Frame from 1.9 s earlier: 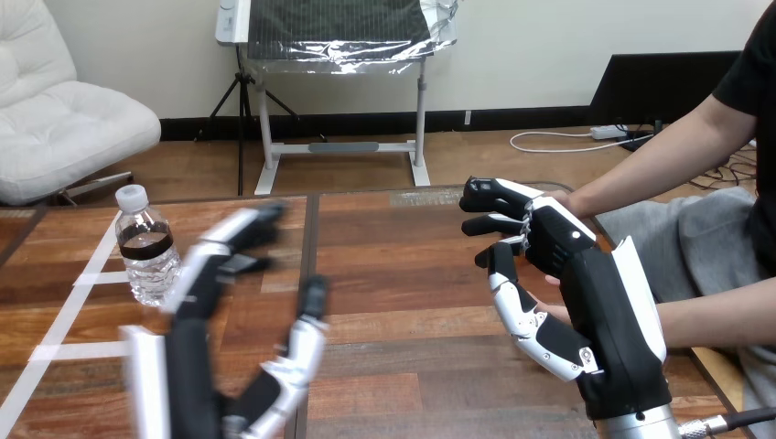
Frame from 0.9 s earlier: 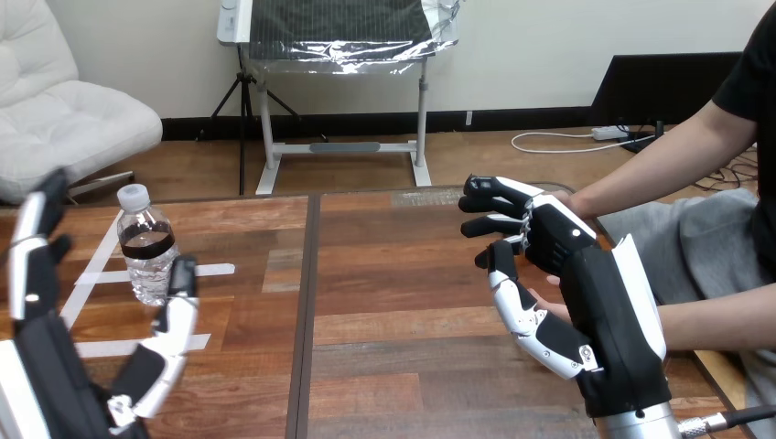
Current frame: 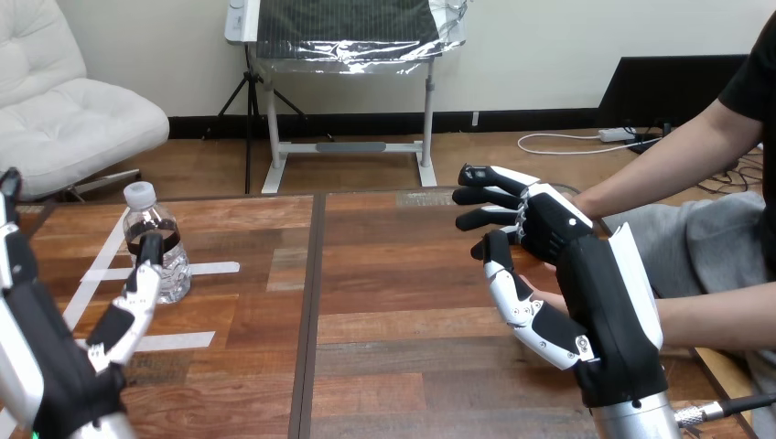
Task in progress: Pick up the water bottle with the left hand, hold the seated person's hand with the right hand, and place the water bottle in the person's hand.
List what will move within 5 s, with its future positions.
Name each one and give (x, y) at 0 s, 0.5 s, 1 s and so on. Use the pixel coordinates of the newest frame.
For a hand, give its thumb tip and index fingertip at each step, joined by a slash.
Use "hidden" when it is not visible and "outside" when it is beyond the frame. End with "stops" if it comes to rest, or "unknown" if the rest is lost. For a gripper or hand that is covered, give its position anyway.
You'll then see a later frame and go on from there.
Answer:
left robot hand: (152, 236)/(13, 172) (169, 223)/(38, 170) (186, 213)/(71, 162) (198, 204)/(92, 158) (203, 197)/(103, 154) (199, 194)/(102, 157) (198, 199)/(105, 166) (198, 212)/(108, 181) (198, 227)/(112, 198) (204, 234)/(120, 209) (213, 234)/(131, 209)
right robot hand: (491, 235)/(462, 173) (491, 235)/(462, 173) (490, 233)/(461, 171) (489, 233)/(460, 171) (489, 233)/(461, 170) (486, 236)/(459, 173) (485, 238)/(457, 177) (485, 239)/(456, 179) (483, 240)/(453, 183) (478, 250)/(449, 194) (478, 245)/(449, 188)
human hand on the left: (521, 278)/(512, 325) (533, 301)/(517, 332) (533, 303)/(517, 333) (533, 303)/(517, 334) (533, 303)/(517, 334) (533, 303)/(516, 334) (531, 301)/(515, 334) (529, 297)/(514, 334) (523, 289)/(512, 332) stops
human hand on the right: (546, 203)/(530, 230) (546, 203)/(530, 230) (546, 203)/(530, 230) (546, 203)/(530, 230) (545, 202)/(529, 230) (541, 198)/(527, 227) (537, 195)/(523, 223) (535, 194)/(520, 221) (531, 193)/(518, 218) stops

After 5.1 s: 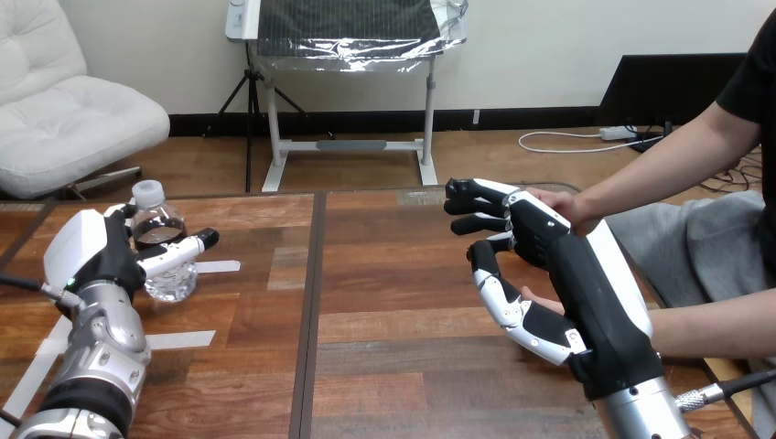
clear water bottle: (162, 245) (178, 246) (192, 247) (199, 247) (207, 246) (212, 246) stops
left robot hand: (215, 234)/(133, 209) (212, 240)/(147, 209) (211, 240)/(165, 203) (213, 242)/(172, 209) (215, 243)/(179, 215) (217, 245)/(185, 220) (220, 249)/(189, 225) (223, 253)/(194, 229) (228, 263)/(200, 240) (235, 298)/(206, 272) (244, 337)/(216, 309)
right robot hand: (478, 244)/(449, 187) (478, 243)/(447, 189) (477, 244)/(447, 190) (477, 246)/(448, 193) (478, 248)/(448, 196) (479, 250)/(448, 199) (478, 252)/(447, 202) (477, 254)/(446, 204) (478, 256)/(445, 210) (478, 264)/(445, 218) (478, 267)/(444, 222)
human hand on the right: (527, 192)/(515, 216) (527, 192)/(515, 216) (527, 192)/(515, 216) (528, 193)/(515, 215) (528, 195)/(515, 214) (529, 198)/(515, 213) (531, 200)/(515, 212) (533, 203)/(515, 212) stops

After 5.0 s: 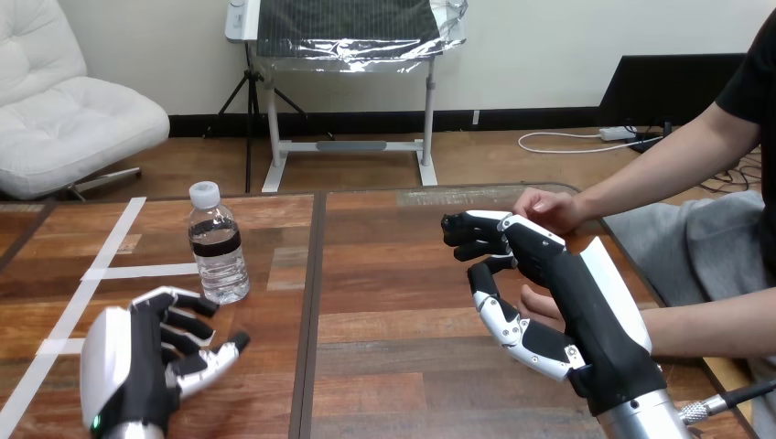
left robot hand: (244, 337)/(216, 309) (237, 327)/(206, 278) (258, 282)/(226, 211) (291, 249)/(239, 159) (310, 238)/(247, 131) (310, 228)/(247, 121) (309, 218)/(253, 119) (299, 209)/(247, 125) (288, 199)/(241, 132) (279, 197)/(235, 140) (275, 201)/(230, 150)

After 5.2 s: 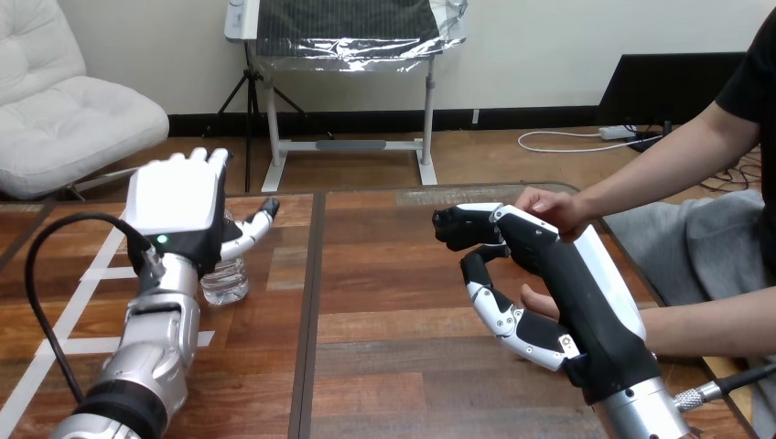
clear water bottle: (217, 246) (218, 247) (218, 248) (218, 251) (219, 253) (222, 256) (224, 258) (228, 260) (233, 262) (235, 265) (236, 269)
left robot hand: (273, 203)/(228, 154) (275, 210)/(230, 164) (276, 218)/(232, 175) (276, 222)/(233, 179) (277, 225)/(234, 181) (280, 227)/(236, 182) (282, 229)/(238, 183) (287, 232)/(243, 185) (291, 235)/(248, 186) (293, 238)/(251, 189) (295, 241)/(254, 192)

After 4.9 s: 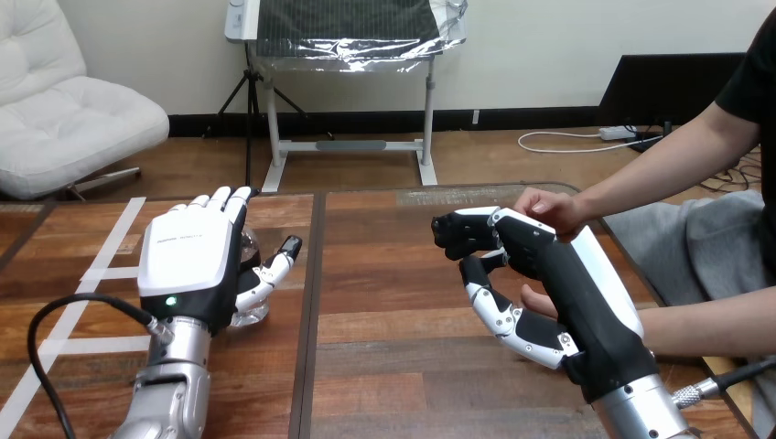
clear water bottle: (236, 268) (236, 271) (236, 274) (239, 279) stops
left robot hand: (295, 240)/(253, 192) (295, 243)/(254, 195) (296, 246)/(256, 196) (298, 251)/(259, 200) (298, 254)/(261, 202) (299, 257)/(261, 202) (299, 258)/(253, 195) (295, 249)/(231, 171) (286, 235)/(209, 151) (283, 225)/(194, 140) (277, 219)/(177, 143)

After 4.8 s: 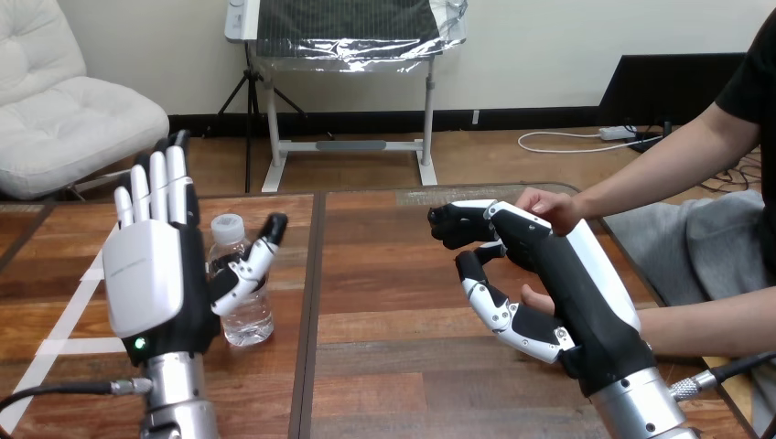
clear water bottle: (241, 284) (241, 284) (241, 284) (241, 284) (241, 284) (241, 284) (240, 283) (243, 280) (253, 275) (258, 276) (263, 276)
left robot hand: (279, 217)/(183, 133) (276, 227)/(171, 163) (284, 252)/(186, 199) (288, 261)/(200, 215) (293, 256)/(208, 211) (294, 257)/(211, 211) (291, 278)/(211, 232) (289, 302)/(225, 251) (289, 315)/(248, 252) (293, 315)/(248, 256) (296, 314)/(248, 260)
human hand on the right: (536, 207)/(515, 211) (536, 207)/(516, 211) (537, 207)/(517, 211) (537, 207)/(517, 211) (528, 201)/(512, 207) (557, 135)/(544, 145) (610, 44)/(598, 56) outside outside outside outside

